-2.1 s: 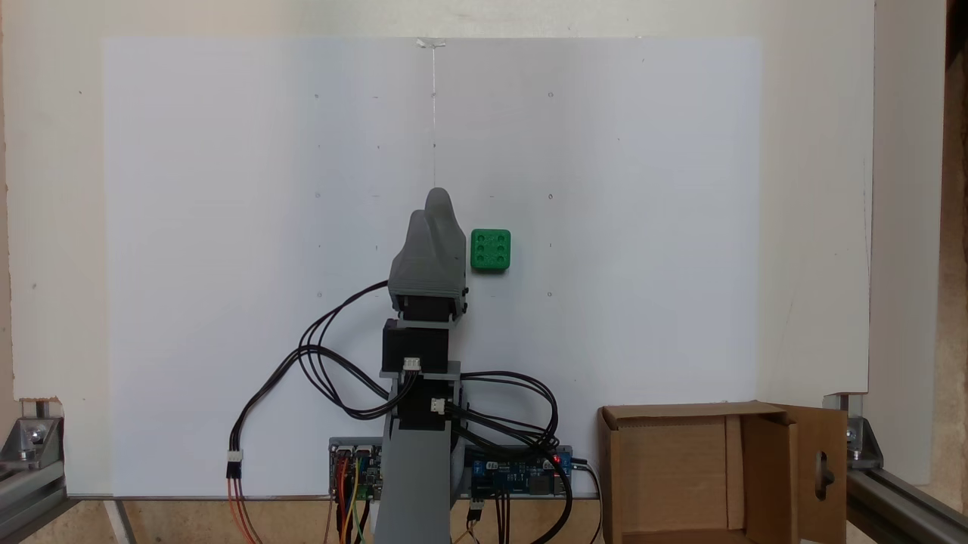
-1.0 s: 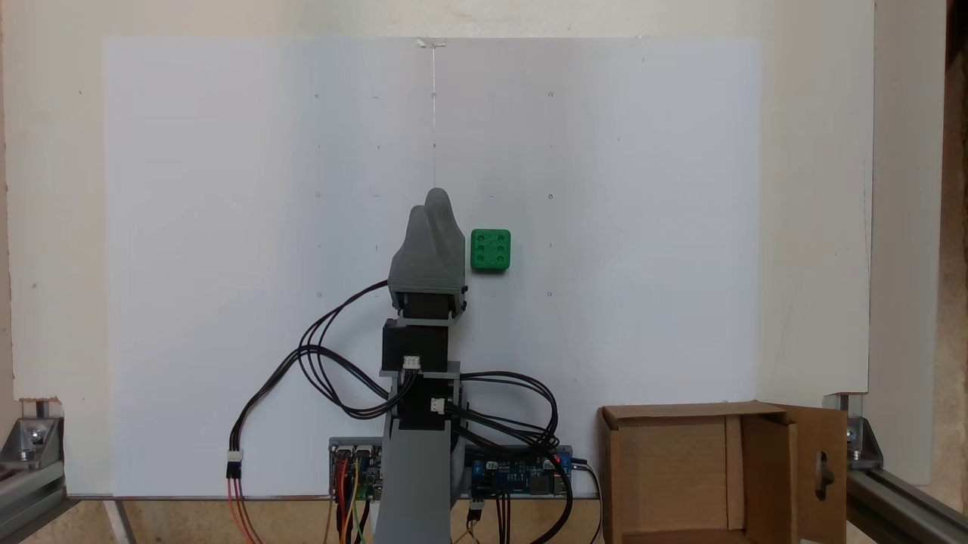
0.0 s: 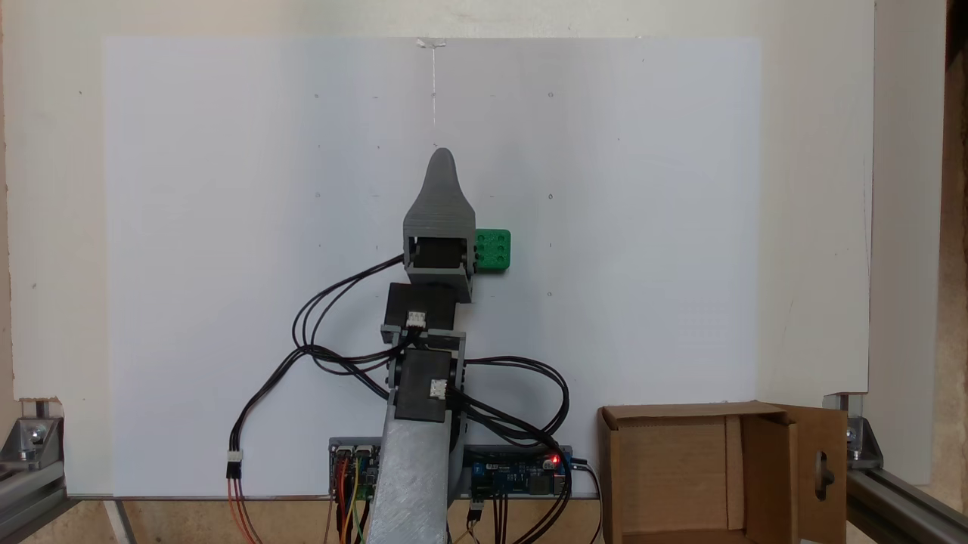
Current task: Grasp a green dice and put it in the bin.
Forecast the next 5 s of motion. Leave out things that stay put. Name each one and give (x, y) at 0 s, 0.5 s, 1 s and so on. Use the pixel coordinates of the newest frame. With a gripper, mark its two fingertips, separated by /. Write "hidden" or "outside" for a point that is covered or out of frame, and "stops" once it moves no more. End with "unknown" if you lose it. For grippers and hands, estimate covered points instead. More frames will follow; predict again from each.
gripper: (442, 150)/(442, 163) (455, 192)/(452, 212) (479, 261)/(473, 284) (505, 233)/(498, 278) (503, 230)/(496, 278) (500, 219)/(495, 274) (507, 206)/(500, 270) (501, 208)/(496, 271) stops

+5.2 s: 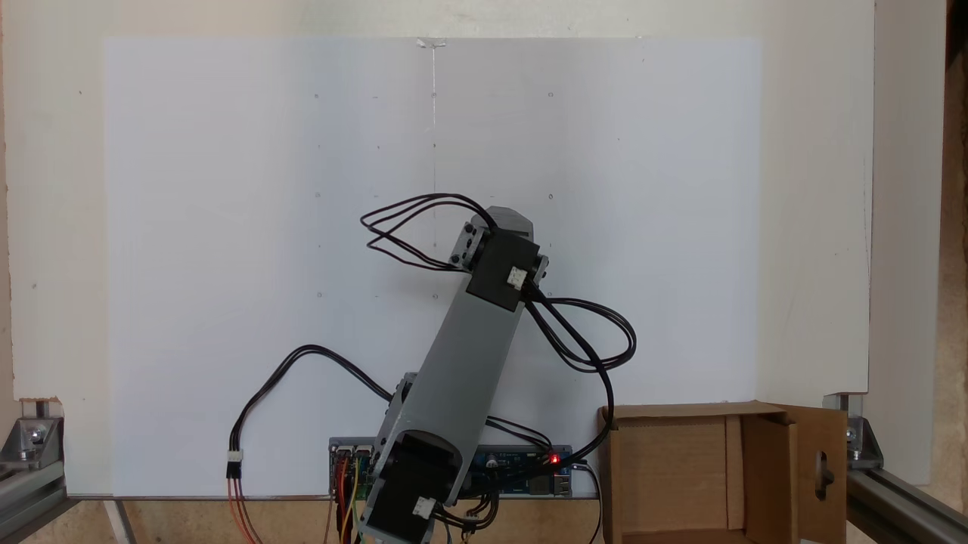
gripper: (499, 210)/(493, 275) (495, 210)/(489, 274) (496, 205)/(489, 271) (497, 204)/(490, 270) (498, 212)/(490, 270) (495, 231)/(489, 272) (496, 236)/(490, 278) (572, 272)/(559, 311) (649, 309)/(629, 344) (708, 404)/(695, 441) (720, 464)/(709, 509)

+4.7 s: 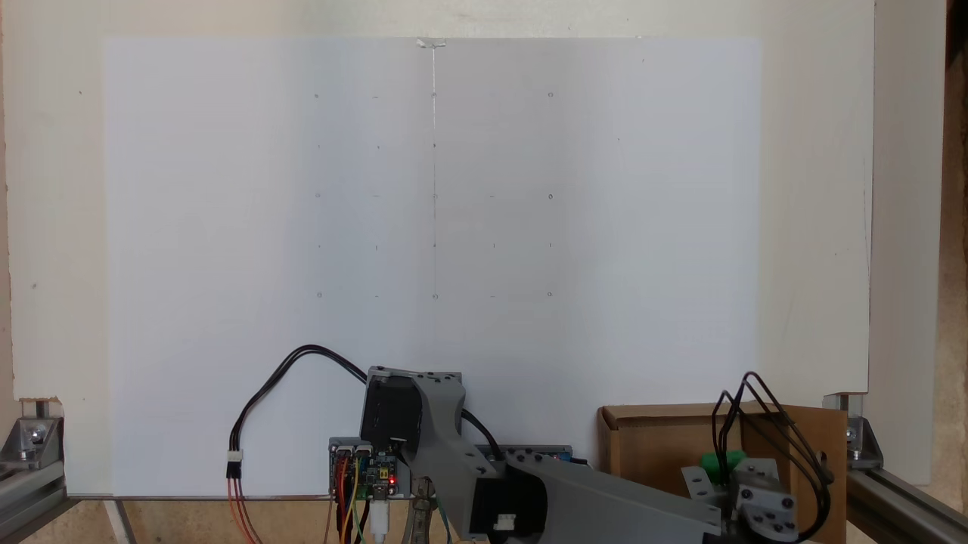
green dice: (724, 473) (705, 482) hidden hidden (705, 479) stops
gripper: (728, 458)/(720, 497) (715, 468)/(702, 517) (762, 443)/(746, 489) (623, 309)/(613, 353) (439, 147)/(436, 190) (456, 121)/(452, 149) (463, 126)/(460, 145) (441, 134)/(440, 149) (438, 163)/(437, 167) (435, 182)/(434, 180) (436, 190)/(434, 189)

